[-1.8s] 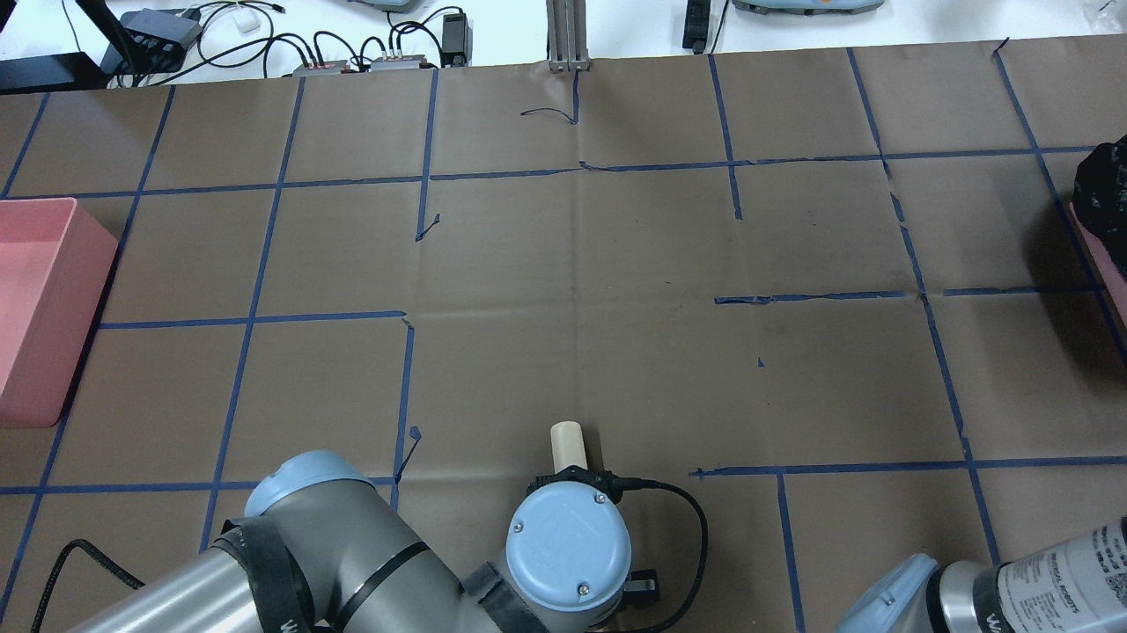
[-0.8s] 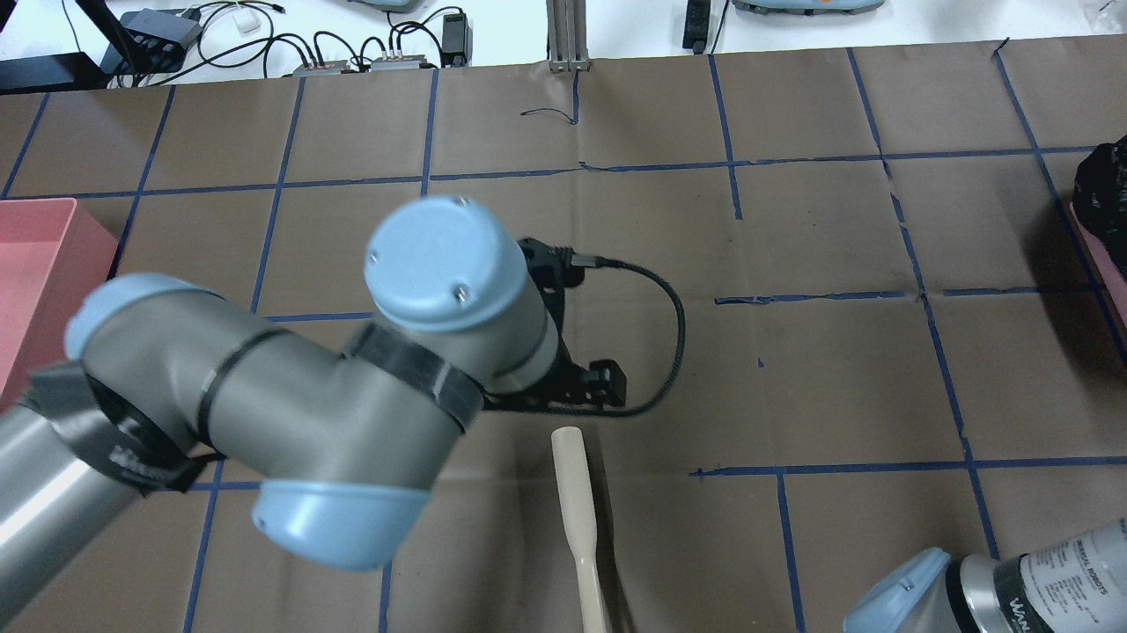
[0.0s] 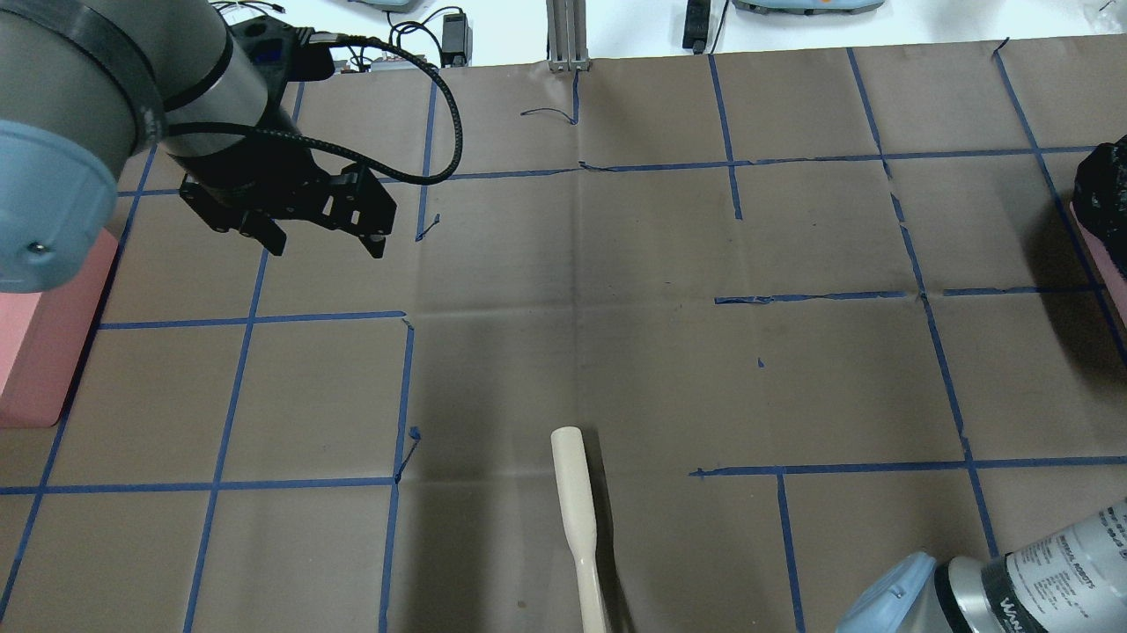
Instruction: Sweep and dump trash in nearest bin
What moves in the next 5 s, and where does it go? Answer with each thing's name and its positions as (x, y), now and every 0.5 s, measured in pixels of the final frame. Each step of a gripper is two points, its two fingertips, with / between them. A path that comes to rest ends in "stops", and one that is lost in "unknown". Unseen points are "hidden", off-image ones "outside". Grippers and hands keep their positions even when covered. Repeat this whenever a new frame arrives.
robot's left gripper: (267, 245)/(360, 249) (263, 246)/(357, 249) (279, 242)/(371, 244) (279, 228)/(371, 230) (274, 222)/(368, 224) (275, 225)/(368, 227) (272, 233)/(365, 234) (266, 246)/(359, 244) (262, 253)/(355, 251) stops

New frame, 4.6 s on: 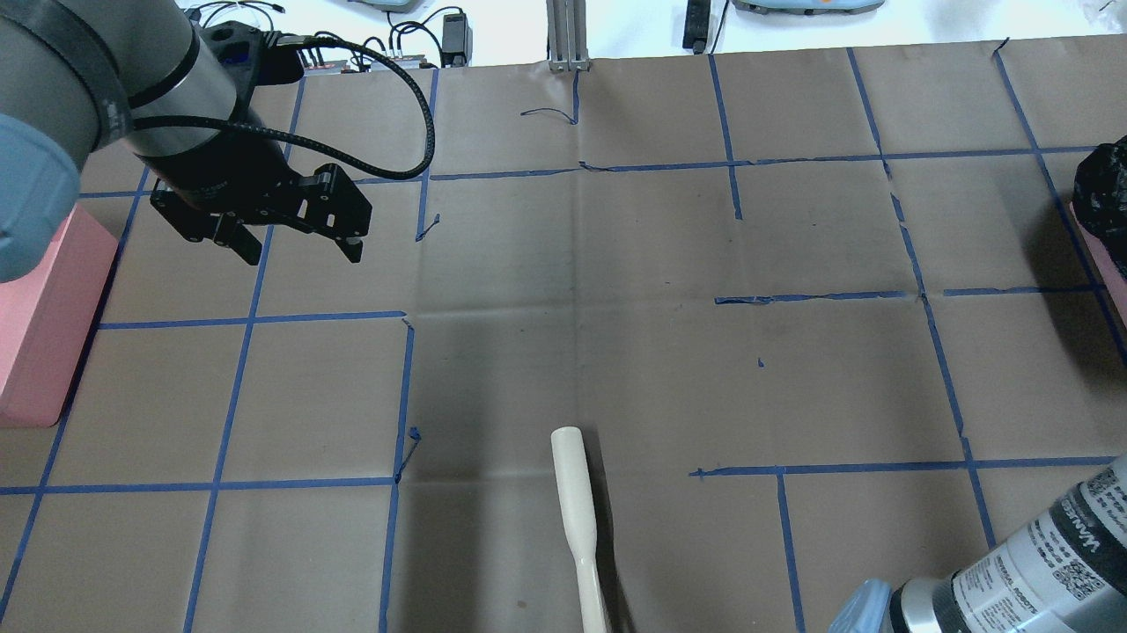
white dustpan: hidden hidden hidden (1111, 225) (1060, 166) (920, 152) (772, 146) (662, 164) (563, 203) (555, 228) (559, 224)
robot's right gripper: outside outside outside outside outside (1025, 170)/(1048, 155) (825, 191)/(852, 182) (651, 213)/(677, 209) (574, 251)/(598, 248) (559, 279)/(582, 276) (562, 265)/(585, 263)

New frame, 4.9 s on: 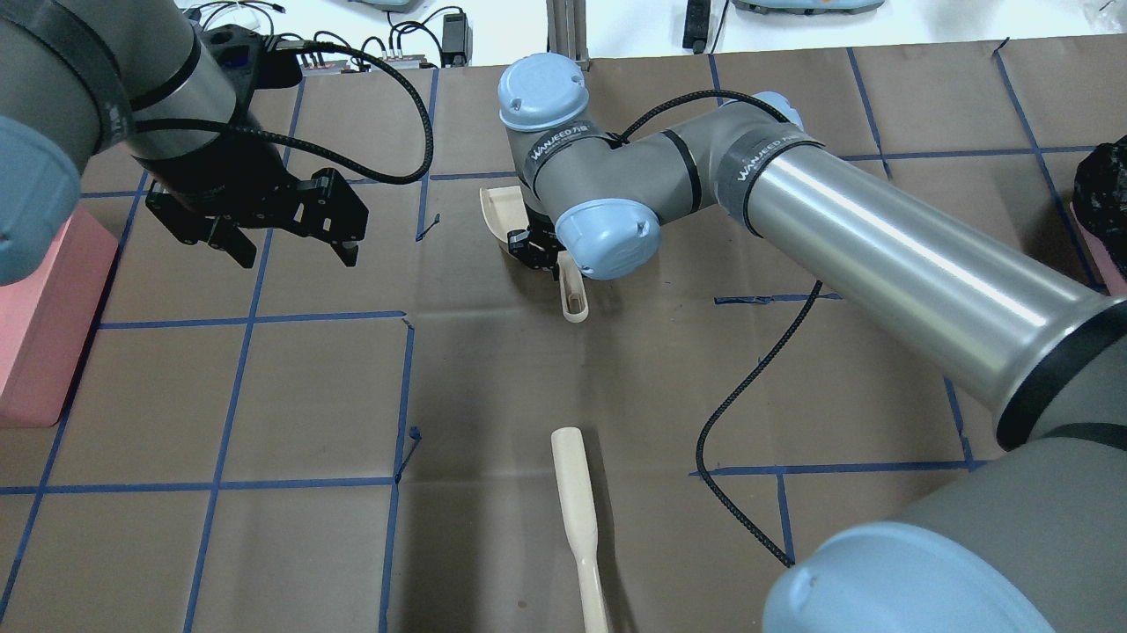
robot's left gripper: (254, 259)/(349, 257) (255, 258)/(349, 256) (254, 257)/(349, 255) (254, 257)/(349, 255) (254, 258)/(349, 256) (253, 259)/(347, 257) (233, 262)/(331, 263) (238, 275)/(335, 275) (241, 285)/(338, 284) stops
robot's right gripper: (561, 269)/(584, 266) (570, 263)/(592, 261) (568, 265)/(590, 263) (561, 255)/(602, 252) (560, 219)/(627, 216) (643, 194)/(718, 187) (772, 209)/(859, 199) (815, 245)/(911, 235) (815, 237)/(913, 227) (808, 219)/(904, 211) (801, 209)/(894, 201)

